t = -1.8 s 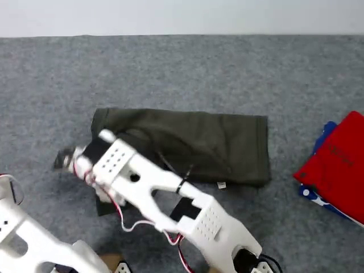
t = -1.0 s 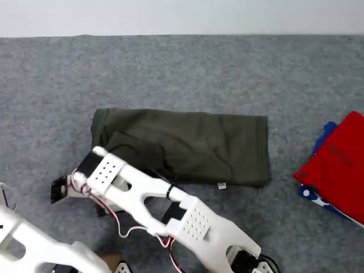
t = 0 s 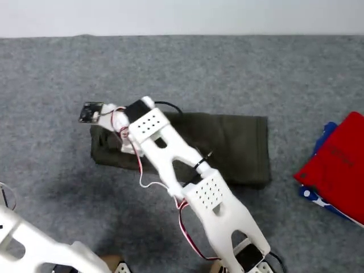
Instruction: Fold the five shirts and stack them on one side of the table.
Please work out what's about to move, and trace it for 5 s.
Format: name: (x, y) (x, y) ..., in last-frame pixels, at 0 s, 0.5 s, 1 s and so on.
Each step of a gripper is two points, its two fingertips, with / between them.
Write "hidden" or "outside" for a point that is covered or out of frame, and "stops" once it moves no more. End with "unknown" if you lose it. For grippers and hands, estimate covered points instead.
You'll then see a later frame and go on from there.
olive green shirt: (181, 146) (181, 146) (181, 146) (181, 146) (181, 146) (181, 146) (181, 146) (180, 145) (170, 144) (148, 142) (139, 139)
left gripper: (3, 202)/(1, 200) (3, 202)/(1, 200) (3, 202)/(1, 200) (4, 203)/(2, 201) (9, 202)/(5, 201) (19, 196)/(15, 195) (28, 192)/(24, 191) stops
right gripper: (129, 138)/(132, 134) (131, 142)/(136, 135) (133, 145)/(139, 136) (142, 145)/(150, 134) (182, 135)/(195, 128) (237, 149)/(254, 147) (246, 152)/(264, 152) (246, 147)/(254, 146) (220, 133)/(225, 131) (156, 131)/(160, 128) (127, 128)/(131, 124)

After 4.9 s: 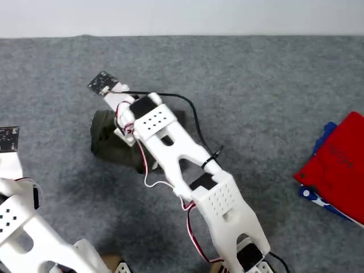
left gripper: (29, 192)/(24, 191) (29, 192)/(24, 191) (29, 192)/(24, 191) (28, 191)/(24, 190) (28, 191)/(24, 189) (28, 191)/(24, 189) (28, 191)/(24, 189) (28, 191)/(24, 189) (20, 196)/(16, 194) stops
right gripper: (129, 129)/(133, 125) (122, 125)/(126, 122) (115, 122)/(119, 118) (130, 139)/(136, 130) (106, 144)/(112, 133) (146, 132)/(154, 123) (139, 149)/(145, 141) (115, 146)/(120, 140) (101, 147)/(105, 141) (111, 143)/(115, 138) (123, 145)/(129, 140)

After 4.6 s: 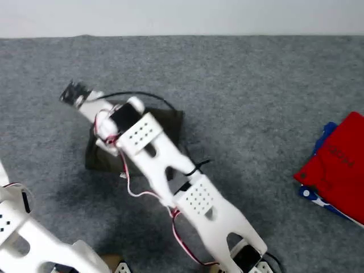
olive green shirt: (134, 140) (134, 140) (134, 140) (141, 139) (176, 134) (228, 126) (229, 124) (230, 124) (230, 124) (231, 123) (237, 122)
left gripper: (18, 197)/(14, 196) (19, 196)/(14, 195) (20, 196)/(15, 195) (20, 196)/(16, 195) (20, 196)/(16, 195) (20, 196)/(16, 195) (22, 196)/(17, 195) (22, 196)/(18, 195) (22, 196)/(17, 195) (27, 193)/(22, 192) (32, 190)/(28, 189)
right gripper: (114, 142)/(118, 137) (126, 146)/(132, 141) (137, 150)/(146, 146) (155, 151)/(165, 146) (196, 137)/(206, 133) (256, 118)/(262, 113) (255, 111)/(266, 109) (237, 109)/(256, 114) (220, 113)/(244, 124) (224, 118)/(239, 126) (237, 119)/(244, 122)

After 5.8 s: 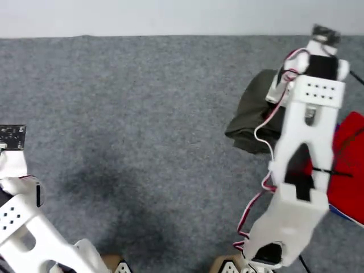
olive green shirt: (276, 117) (320, 132) (338, 153) (341, 156) (343, 160) (344, 160) (346, 161) (349, 161) (348, 162) stops
left gripper: (33, 189)/(28, 188) (33, 189)/(28, 188) (33, 189)/(29, 188) (35, 190)/(31, 189) (37, 191)/(33, 190) (38, 192)/(33, 191) (38, 192)/(33, 191) (38, 192)/(33, 191) (38, 192)/(34, 191) (39, 193)/(35, 192) (56, 188)/(51, 187)
right gripper: (282, 110)/(288, 112) (329, 129)/(335, 132) (355, 149)/(360, 152) outside outside (339, 169)/(350, 179) outside outside outside (356, 142)/(362, 149) (332, 151)/(337, 156)

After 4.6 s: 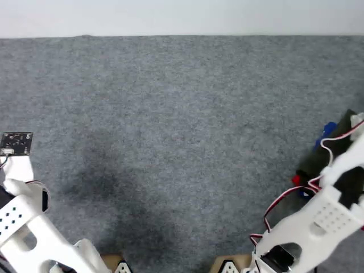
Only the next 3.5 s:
left gripper: (39, 193)/(35, 192) (60, 186)/(55, 185) (80, 180)/(76, 179) (101, 173)/(96, 173) (110, 183)/(105, 182) (112, 187)/(107, 186) stops
right gripper: (356, 142)/(362, 149) (326, 153)/(331, 158) (295, 164)/(301, 166) (265, 175)/(271, 175) (257, 190)/(262, 190) (257, 201)/(262, 201) stops

